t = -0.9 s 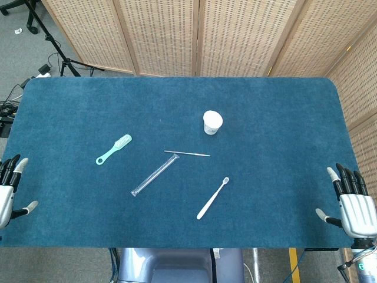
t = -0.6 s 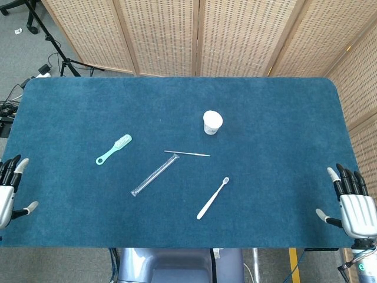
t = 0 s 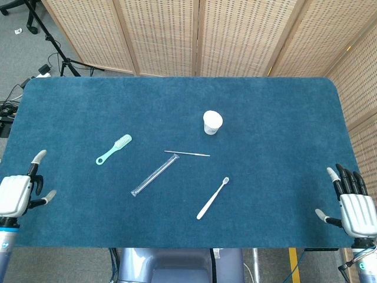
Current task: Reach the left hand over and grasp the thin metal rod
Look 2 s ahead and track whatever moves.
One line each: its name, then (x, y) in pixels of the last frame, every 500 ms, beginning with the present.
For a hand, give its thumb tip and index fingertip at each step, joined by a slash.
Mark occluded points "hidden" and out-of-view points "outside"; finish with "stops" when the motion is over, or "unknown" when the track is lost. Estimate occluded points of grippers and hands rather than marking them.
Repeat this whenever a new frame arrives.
left hand: (55, 192)/(45, 152) (116, 175)/(125, 144) (143, 171)/(153, 146) (162, 174)/(173, 152) (172, 174)/(181, 154)
right hand: (317, 210)/(329, 169) (319, 208)/(332, 167) (321, 207)/(334, 165) (323, 206)/(338, 165) (326, 205)/(342, 164)

